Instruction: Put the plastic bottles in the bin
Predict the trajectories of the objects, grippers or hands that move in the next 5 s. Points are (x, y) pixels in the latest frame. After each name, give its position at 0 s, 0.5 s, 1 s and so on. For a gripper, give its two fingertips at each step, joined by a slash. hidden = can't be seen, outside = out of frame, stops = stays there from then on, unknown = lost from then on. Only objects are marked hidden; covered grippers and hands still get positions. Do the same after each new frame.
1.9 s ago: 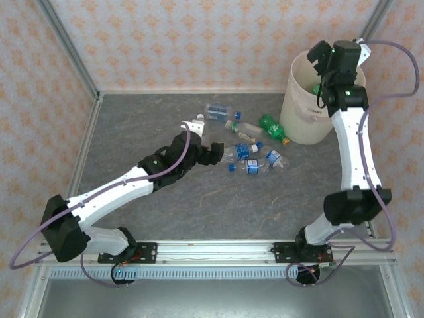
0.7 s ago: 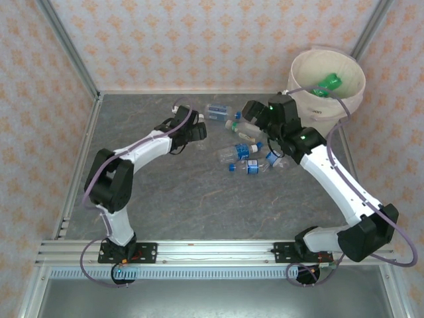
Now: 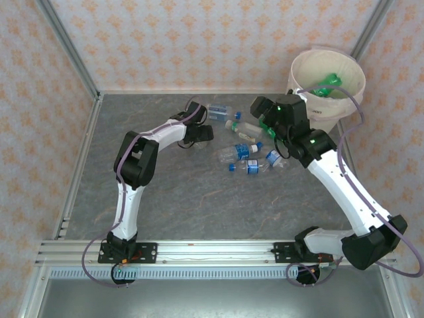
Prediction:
clear unlabelled bottle with white cap: (200, 133) (200, 133) (205, 122) (215, 122) (222, 122) (226, 122) (231, 122) (299, 88) (318, 73) hidden hidden
robot's left gripper: (193, 138)/(208, 135) (195, 139)/(206, 137) (200, 133)/(211, 133) (211, 131)/(221, 136) (215, 134)/(225, 139) (219, 136)/(229, 142) (207, 126)/(228, 136) (191, 117)/(215, 125) (189, 121)/(212, 128) (189, 122)/(213, 130) (194, 126)/(218, 134)
robot's right gripper: (259, 103)/(281, 117) (260, 103)/(282, 117) (260, 101)/(279, 113) (234, 103)/(245, 108) (224, 107)/(232, 111) (227, 107)/(231, 109) (243, 95)/(248, 98) (329, 63)/(333, 69) (354, 56)/(356, 63) (345, 45)/(353, 62) (342, 40)/(356, 65)

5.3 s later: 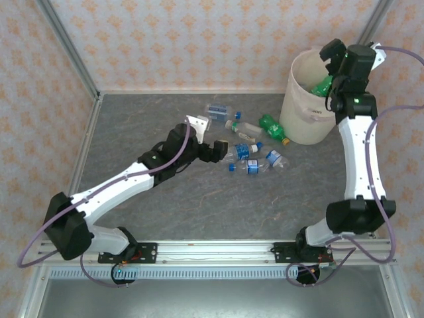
small bottle with blue cap and label: (250, 166) (250, 166) (250, 166) (250, 166) (254, 170) (255, 172) (255, 169) (255, 163) (257, 146) (259, 130) (261, 119)
robot's left gripper: (202, 135)/(225, 142) (214, 146)/(233, 154) (229, 148)/(243, 157) (238, 157)/(250, 166) (242, 163)/(254, 174) (241, 168)/(254, 180) (239, 175)/(246, 182) (240, 176)/(244, 179) (242, 156)/(246, 160) (249, 137)/(254, 141) (250, 135)/(255, 139)
robot's right gripper: (334, 47)/(351, 70) (299, 82)/(320, 96) (295, 96)/(315, 110) (291, 97)/(311, 110) (291, 97)/(311, 110) (291, 97)/(311, 110) (291, 96)/(310, 110) (291, 98)/(309, 112) (296, 84)/(308, 99) (272, 96)/(282, 108) (261, 106)/(269, 114)

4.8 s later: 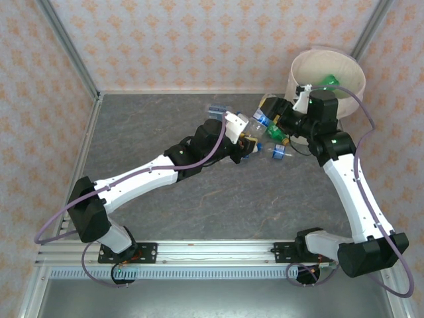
small bottle with blue cap and label: (260, 120) (262, 117) (285, 98) (317, 77) (329, 58) (318, 73) (309, 89) (307, 88) hidden hidden hidden
robot's left gripper: (250, 135)/(255, 139) (249, 134)/(256, 140) (223, 121)/(247, 134) (200, 125)/(225, 135) (192, 127)/(218, 137) (190, 128)/(217, 138) (195, 131)/(220, 140) (208, 139)/(229, 147) (220, 138)/(238, 146) (224, 147)/(240, 155) (220, 157)/(235, 164)
robot's right gripper: (261, 105)/(269, 114) (262, 106)/(269, 113) (289, 81)/(295, 90) (334, 61)/(338, 72) (345, 41)/(347, 54) (340, 32)/(347, 60) (335, 43)/(345, 70) (312, 63)/(328, 85) (311, 81)/(329, 101) (312, 84)/(331, 104) (306, 84)/(324, 103)

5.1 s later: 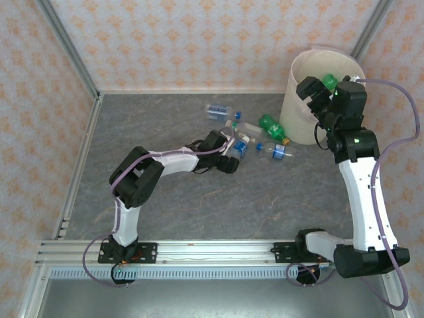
blue-labelled bottle with white cap: (237, 152) (237, 152) (236, 140) (242, 126) (244, 123) (244, 121) (245, 117) (290, 86) (319, 75) (331, 79) (324, 96)
robot's left gripper: (221, 157)/(235, 164) (224, 156)/(234, 161) (223, 147)/(234, 153) (229, 134)/(239, 141) (231, 132)/(242, 139) (231, 131)/(242, 139) (225, 125)/(245, 138) (203, 118)/(228, 128) (189, 120)/(214, 128) stops
robot's right gripper: (306, 84)/(324, 103) (306, 84)/(324, 103) (299, 83)/(316, 102) (276, 87)/(291, 102) (256, 95)/(265, 103) (253, 100)/(257, 103) (257, 92)/(261, 96) (311, 64)/(314, 70) (358, 61)/(358, 68) (365, 69)/(363, 77) (367, 52)/(364, 80)

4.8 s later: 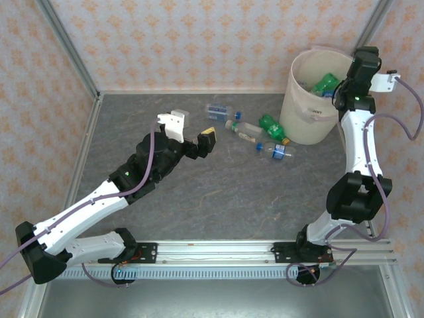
square clear bottle with blue cap: (222, 113) (222, 113) (222, 113) (222, 113) (222, 113) (217, 123) (212, 135) (207, 144) (208, 144) (211, 139) (219, 127)
robot's left gripper: (185, 120)/(211, 128) (194, 123)/(219, 131) (197, 120)/(221, 124) (199, 104)/(222, 104) (200, 95)/(220, 94) (193, 104)/(213, 104) (180, 125)/(201, 125) (177, 141)/(197, 140) (192, 146)/(210, 152) (195, 153)/(206, 157) (205, 137)/(216, 141)
robot's right gripper: (369, 53)/(363, 82) (364, 50)/(366, 79) (337, 65)/(352, 88) (284, 90)/(303, 105) (282, 89)/(302, 102) (279, 84)/(301, 97) (273, 85)/(294, 97) (270, 91)/(290, 102) (268, 98)/(287, 109) (269, 99)/(287, 111) (263, 96)/(279, 109)

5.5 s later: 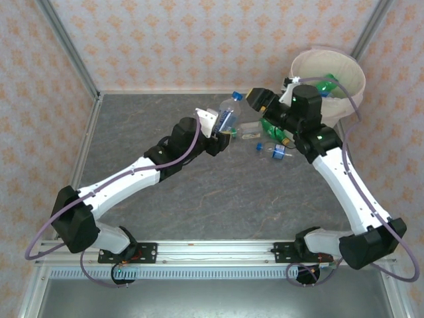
square clear bottle with blue cap: (227, 115) (229, 120) (229, 123) (266, 97) (334, 61) (336, 73) (327, 91) (325, 91) (317, 91) (310, 84) (304, 77)
robot's left gripper: (216, 127)/(228, 133) (218, 131)/(230, 138) (216, 131)/(232, 140) (207, 124)/(230, 137) (198, 126)/(222, 137) (193, 126)/(218, 136) (192, 127)/(217, 136) (197, 130)/(221, 139) (197, 130)/(221, 139) (198, 129)/(222, 138) (194, 127)/(219, 137)
robot's right gripper: (249, 94)/(259, 103) (236, 96)/(243, 101) (237, 100)/(240, 102) (285, 74)/(288, 78) (366, 50)/(368, 56) (368, 52)/(373, 59) (364, 35)/(382, 60) (345, 44)/(366, 66) (316, 71)/(333, 90) (310, 61)/(327, 80) (303, 47)/(318, 65)

